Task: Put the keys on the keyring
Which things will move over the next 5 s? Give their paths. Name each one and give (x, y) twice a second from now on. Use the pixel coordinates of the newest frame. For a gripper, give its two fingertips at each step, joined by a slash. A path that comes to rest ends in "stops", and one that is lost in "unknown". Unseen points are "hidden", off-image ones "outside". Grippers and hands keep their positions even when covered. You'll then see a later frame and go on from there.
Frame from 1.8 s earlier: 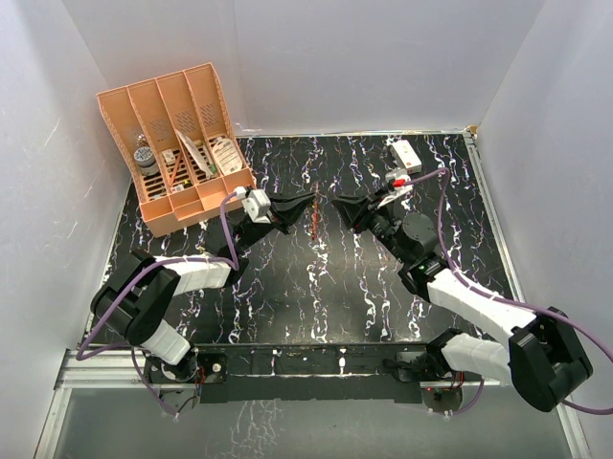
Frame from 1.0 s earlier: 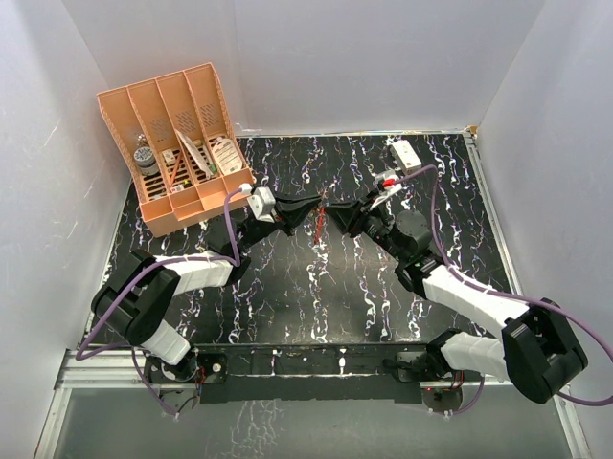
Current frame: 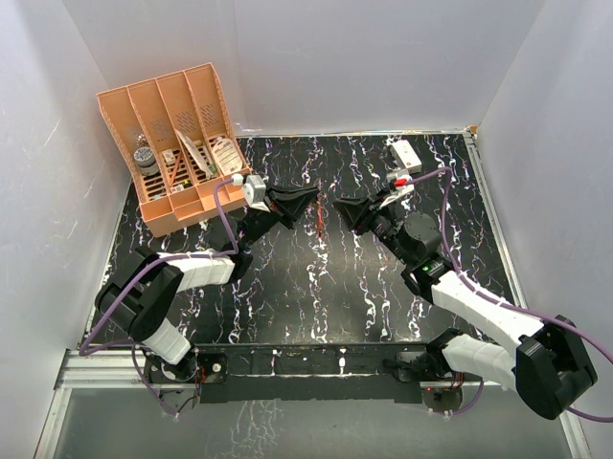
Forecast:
metal keyring with red handle: (320, 212) (320, 212) (320, 212) (322, 212) (328, 217) (329, 219) (327, 218) (329, 216) (331, 213) (328, 220) (323, 227)
robot's left gripper: (318, 187)/(319, 188) (319, 186)/(320, 187) (319, 186)/(320, 187) (321, 186)/(321, 187) (326, 189)/(327, 190) (329, 193)/(329, 194) (329, 193)/(330, 194) (329, 192)/(329, 193) (331, 188)/(332, 189) stops

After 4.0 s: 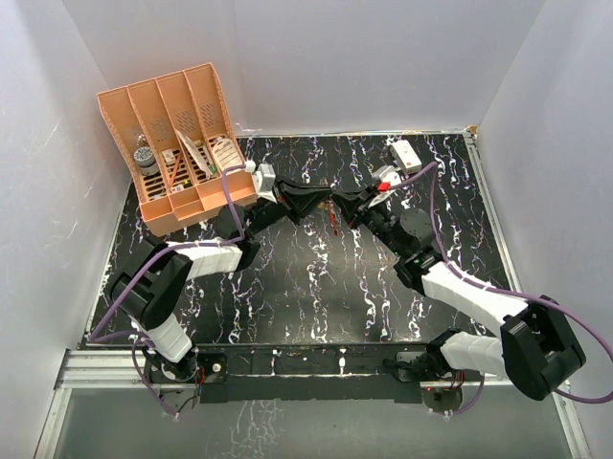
metal keyring with red handle: (331, 213) (327, 221) (323, 228) (319, 235) (320, 237) (320, 239) (320, 249) (320, 253) (320, 257) (319, 261) (317, 262)
robot's left gripper: (331, 187)/(332, 189) (335, 189)/(335, 190) (333, 187)/(333, 188) (334, 178)/(334, 179) (329, 183)/(330, 184) (306, 186)/(316, 202) (300, 207)/(313, 224) (304, 224)/(314, 242) (305, 226)/(316, 246) (309, 231)/(316, 244) (312, 236)/(314, 240)
robot's right gripper: (330, 192)/(330, 191) (331, 199)/(332, 199) (331, 203)/(331, 203) (322, 216)/(323, 215) (322, 216)/(322, 216) (324, 221)/(324, 221) (324, 231)/(324, 230) (324, 234)/(324, 234) (322, 237)/(322, 237) stops

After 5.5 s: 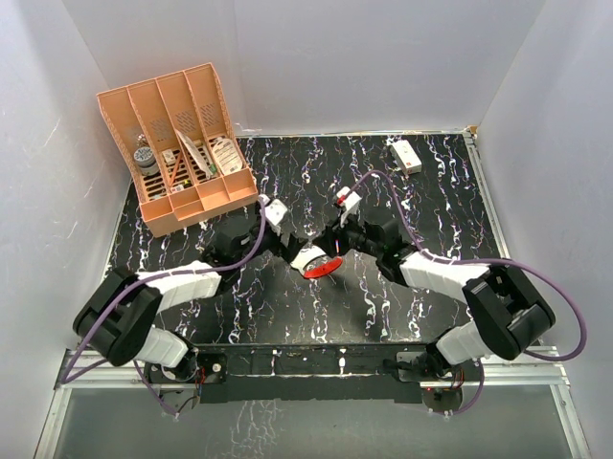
metal keyring with red handle: (317, 262) (317, 262) (317, 262) (317, 262) (317, 262) hidden hidden hidden (329, 263) stops
robot's left gripper: (286, 217)/(308, 238) (268, 201)/(298, 218) (267, 201)/(296, 218) (267, 201)/(296, 219) (264, 207)/(294, 224) (252, 211)/(283, 225) (245, 213)/(278, 224) (216, 188)/(253, 190) stops
robot's right gripper: (313, 240)/(320, 234) (301, 249)/(307, 246) (303, 250)/(311, 246) (297, 266)/(307, 259) (299, 271)/(310, 263) (297, 269)/(306, 263) (295, 271)/(303, 266) (292, 279)/(296, 276) (306, 277)/(309, 274) (298, 250)/(300, 247) (323, 245)/(333, 241)

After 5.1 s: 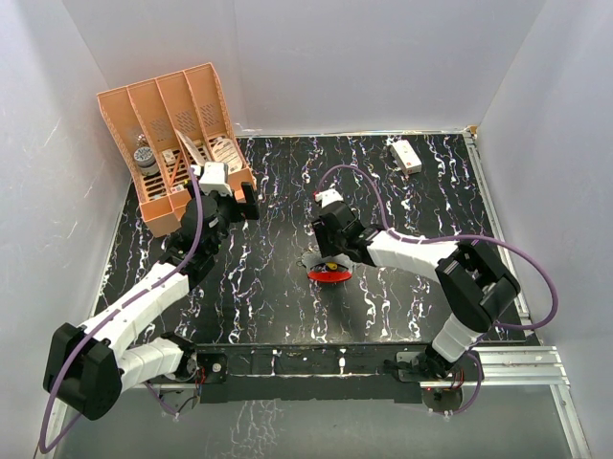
metal keyring with red handle: (328, 267) (328, 267) (327, 267) (324, 264) (321, 259) (335, 278) (340, 282) stops
robot's left gripper: (219, 189)/(255, 190) (219, 189)/(255, 190) (219, 189)/(255, 190) (219, 189)/(255, 190) (218, 189)/(254, 190) (218, 191)/(254, 191) (228, 194)/(262, 197) (258, 204)/(287, 209) (260, 206)/(289, 211) (254, 203)/(284, 207) (251, 203)/(281, 207)
robot's right gripper: (322, 246)/(332, 242) (322, 245)/(329, 243) (324, 247)/(327, 246) (323, 243)/(323, 243) (312, 225)/(312, 225) (323, 257)/(324, 257) (329, 264)/(335, 261) (336, 260)/(344, 258) (324, 256)/(333, 253) (316, 259)/(326, 254) (319, 263)/(327, 259)

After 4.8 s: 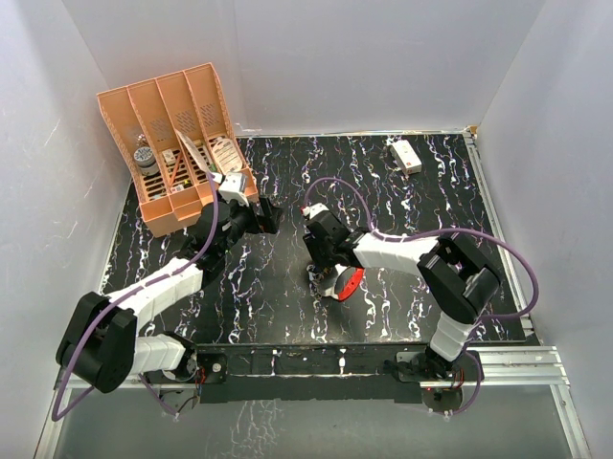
metal keyring with red handle: (340, 282) (339, 282) (330, 278) (322, 275) (331, 283) (333, 285) (324, 276) (318, 273) (319, 270) (320, 262) (320, 259)
robot's left gripper: (252, 203)/(282, 208) (250, 204)/(281, 208) (248, 204)/(279, 208) (248, 206)/(279, 210) (248, 209)/(278, 213) (252, 211)/(282, 217) (251, 214)/(280, 220) (250, 214)/(279, 220) (251, 216)/(281, 222) (263, 228)/(289, 238) (280, 238)/(305, 252)
robot's right gripper: (317, 263)/(327, 258) (319, 257)/(321, 257) (313, 251)/(313, 251) (308, 240)/(308, 240) (319, 251)/(319, 251) (319, 253)/(320, 252) (308, 244)/(309, 243) (307, 240)/(307, 240) (303, 234)/(303, 234) (310, 225)/(310, 224) (310, 223)/(310, 223)

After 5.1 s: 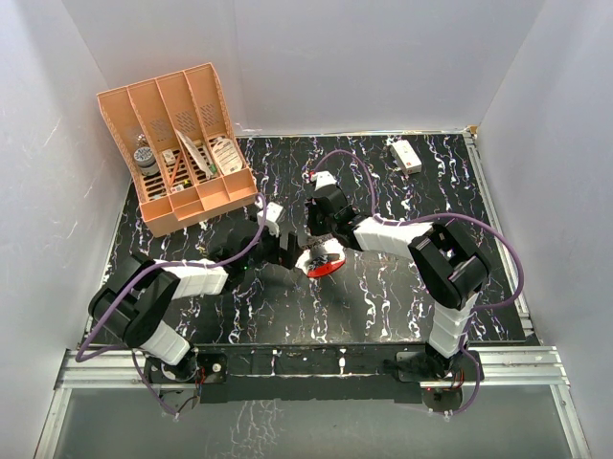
robot's left gripper: (277, 237)/(303, 249) (269, 228)/(297, 240) (268, 229)/(297, 241) (268, 230)/(296, 242) (268, 231)/(296, 243) (266, 233)/(295, 244) (268, 231)/(295, 245) (284, 235)/(307, 256) (290, 231)/(310, 255) (293, 234)/(310, 257) (296, 232)/(311, 253)
robot's right gripper: (309, 223)/(310, 223) (310, 227)/(310, 227) (308, 229)/(308, 229) (306, 230)/(307, 230) (306, 236)/(306, 235) (301, 239)/(304, 238) (304, 233)/(310, 232) (318, 224)/(323, 223) (322, 230)/(327, 229) (323, 238)/(329, 237) (323, 240)/(328, 240)

